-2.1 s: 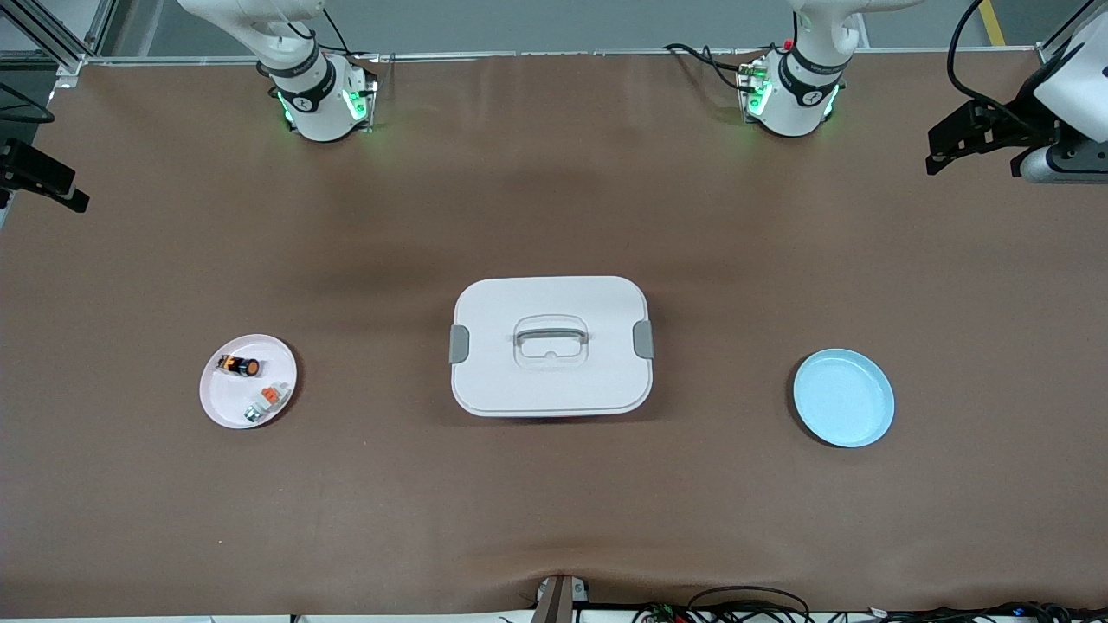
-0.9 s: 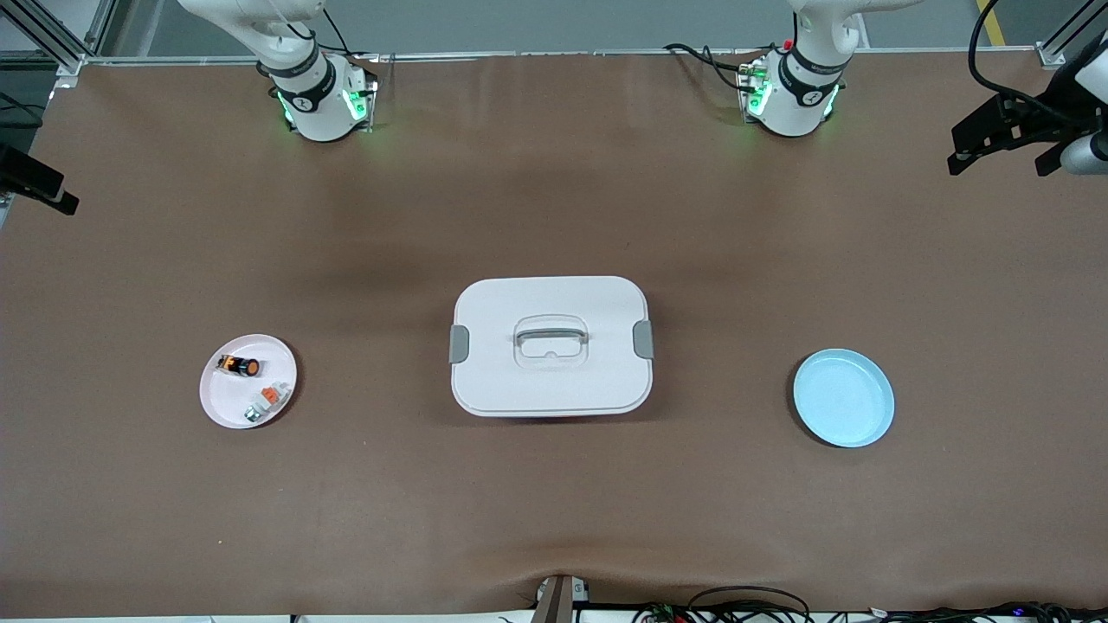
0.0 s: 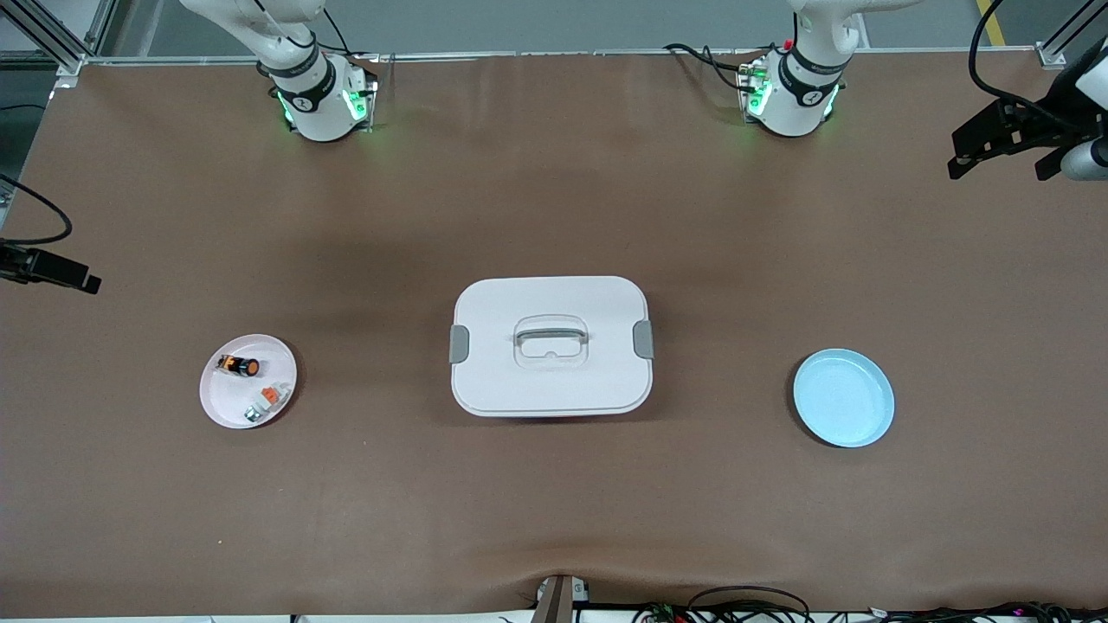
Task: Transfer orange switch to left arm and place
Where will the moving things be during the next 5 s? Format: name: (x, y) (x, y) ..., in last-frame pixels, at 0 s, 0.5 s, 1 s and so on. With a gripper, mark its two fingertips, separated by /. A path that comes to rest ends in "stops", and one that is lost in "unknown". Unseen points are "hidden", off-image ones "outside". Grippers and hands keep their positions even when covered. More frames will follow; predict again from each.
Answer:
robot's left gripper: (953, 173)/(1033, 174) (951, 194)/(1035, 196) (947, 242)/(1030, 243) (948, 241)/(1036, 242) (953, 237)/(1042, 237) (957, 237)/(1046, 237) (956, 235)/(1045, 235) (928, 243)/(1014, 247) (935, 244)/(1022, 246) stops
robot's right gripper: (32, 277)/(96, 287) (69, 314)/(127, 324) (118, 357)/(166, 368) (151, 360)/(193, 372) (170, 366)/(211, 379) (178, 368)/(219, 379) (201, 374)/(240, 383) (205, 369)/(245, 376) (209, 363)/(248, 370) stops

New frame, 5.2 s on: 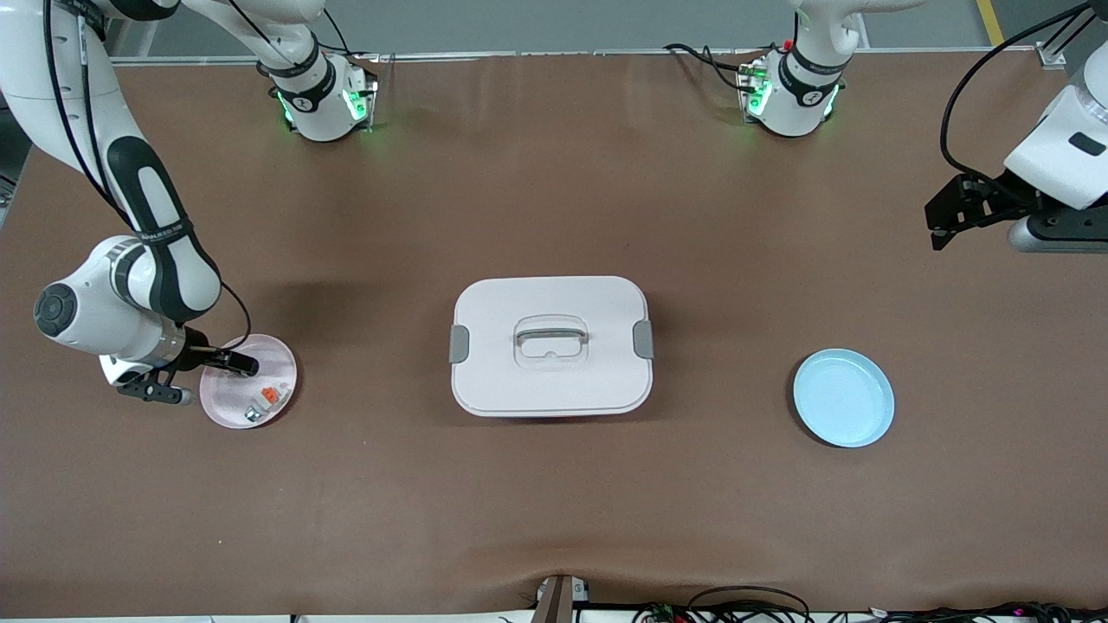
orange and black switch: (239, 365) (240, 364) (241, 363) (242, 362) (296, 344) (356, 328) (406, 312) (457, 298) (502, 285) (544, 276) (574, 274)
robot's left gripper: (938, 244)/(1025, 246) (941, 245)/(1028, 246) (940, 242)/(1026, 244) (901, 246)/(979, 252) (853, 248)/(922, 259) (773, 241)/(834, 259) (677, 249)/(729, 273) (624, 257)/(665, 277) (582, 265)/(617, 278) (564, 281)/(596, 287) (564, 287)/(594, 292)
robot's right gripper: (212, 361)/(251, 368) (220, 363)/(249, 367) (227, 358)/(254, 363) (236, 348)/(261, 365) (286, 330)/(307, 358) (354, 313)/(370, 348) (409, 295)/(422, 334) (451, 282)/(461, 324) (502, 270)/(507, 313) (547, 257)/(548, 301) (583, 262)/(581, 305)

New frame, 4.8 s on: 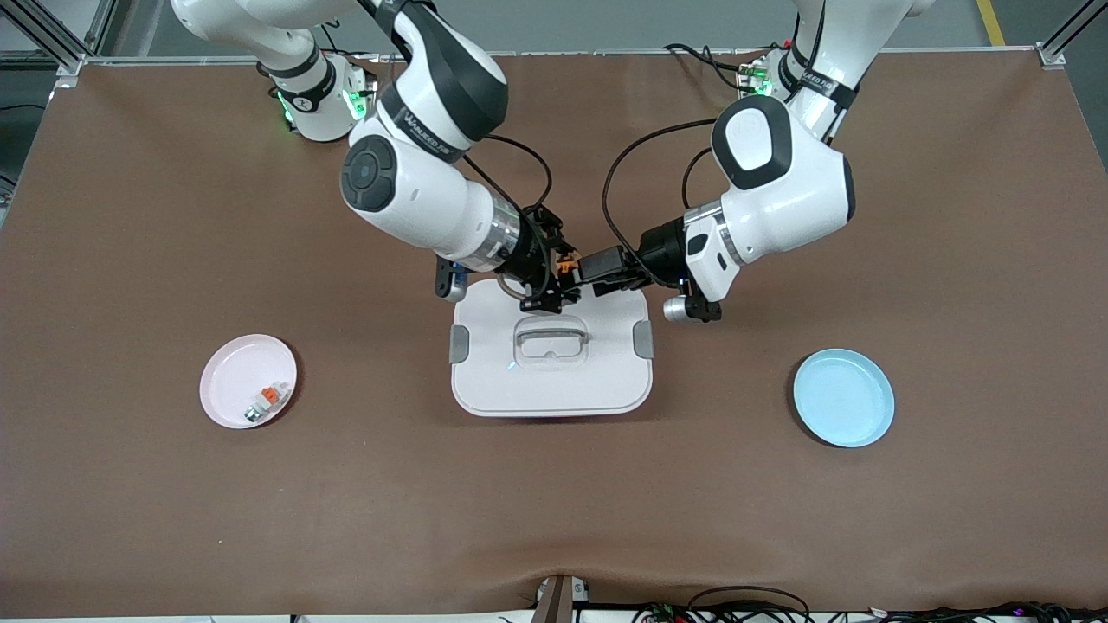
orange and black switch: (566, 273) (582, 275) (586, 274) (596, 273) (653, 279) (746, 290) (842, 310) (870, 355) (867, 385) (854, 393) (844, 394)
robot's left gripper: (561, 285)/(592, 290) (563, 284)/(594, 291) (564, 286)/(590, 292) (575, 282)/(588, 286) (618, 279)/(631, 283) (716, 287)/(730, 292) (829, 309)/(848, 313) (864, 362)/(885, 365) (855, 389)/(875, 392) (834, 402)/(879, 406) (892, 384)/(948, 388)
robot's right gripper: (572, 256)/(571, 299) (588, 265)/(587, 308) (591, 263)/(590, 307) (597, 260)/(595, 304) (596, 257)/(594, 310) (581, 264)/(582, 322) (529, 269)/(550, 320) (392, 284)/(437, 318) (270, 303)/(325, 322) (165, 317)/(224, 325) (91, 330)/(154, 331)

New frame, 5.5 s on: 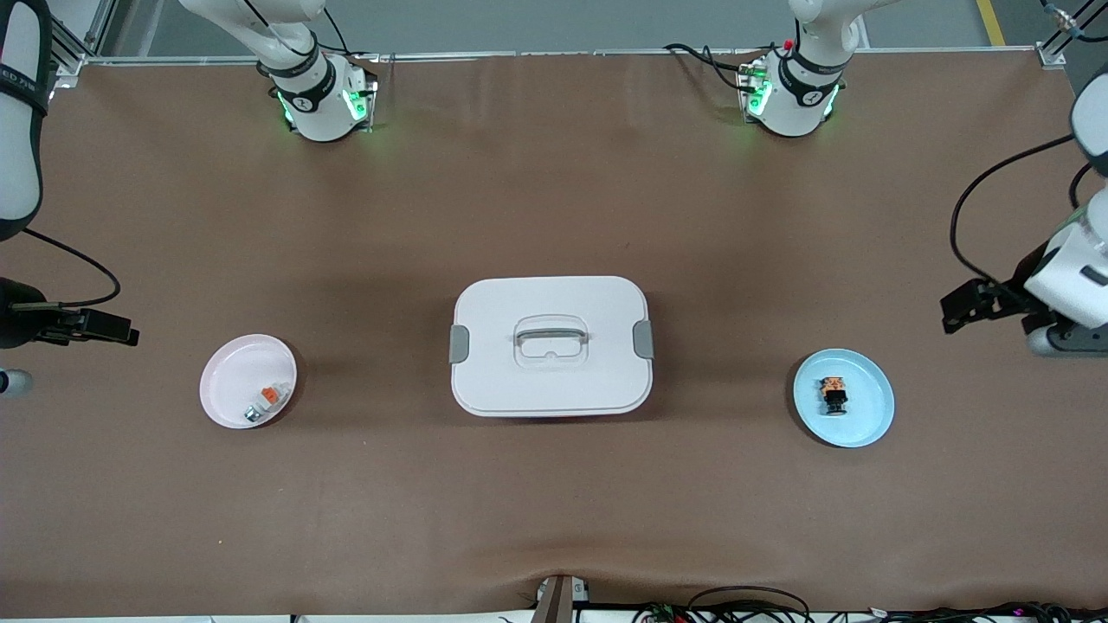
robot's left gripper: (948, 328)/(1021, 329) (975, 259)/(1059, 259) (917, 209)/(998, 212) (924, 185)/(1002, 187) (939, 186)/(1017, 185) (950, 183)/(1029, 180) (949, 179)/(1027, 176) (946, 172)/(1024, 170) stops
robot's right gripper: (71, 338)/(134, 338) (12, 320)/(80, 323) outside/(71, 302) outside/(41, 277) outside/(46, 265) outside/(64, 262) (2, 249)/(75, 250) stops

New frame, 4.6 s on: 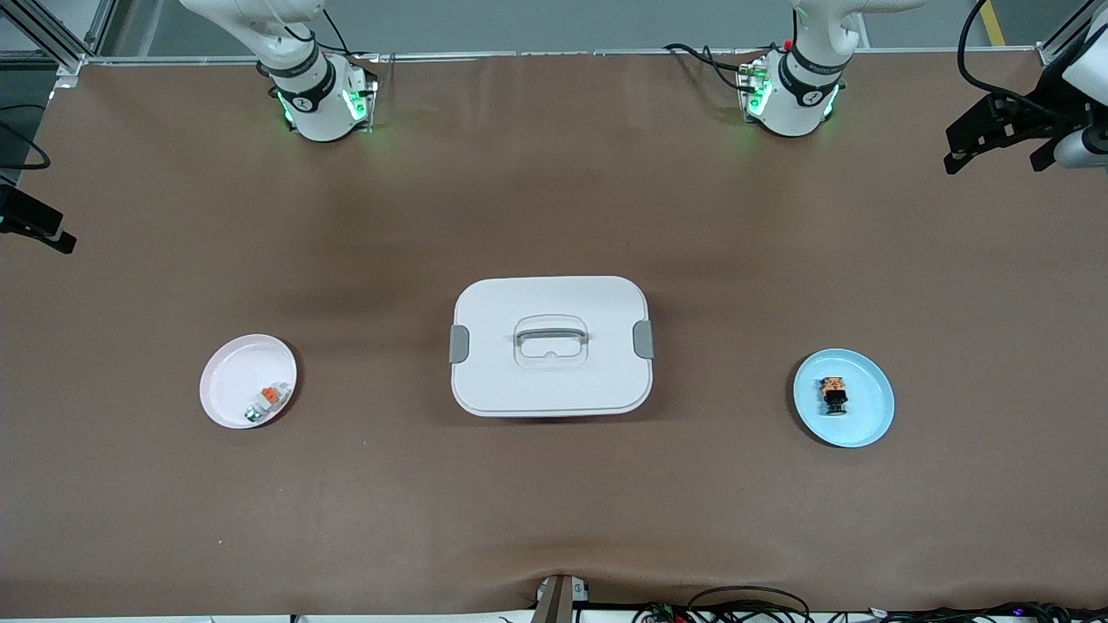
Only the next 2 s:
robot's right gripper: outside/(71, 247) outside/(68, 250) outside/(68, 228) (0, 215)/(69, 224) (1, 215)/(68, 225)

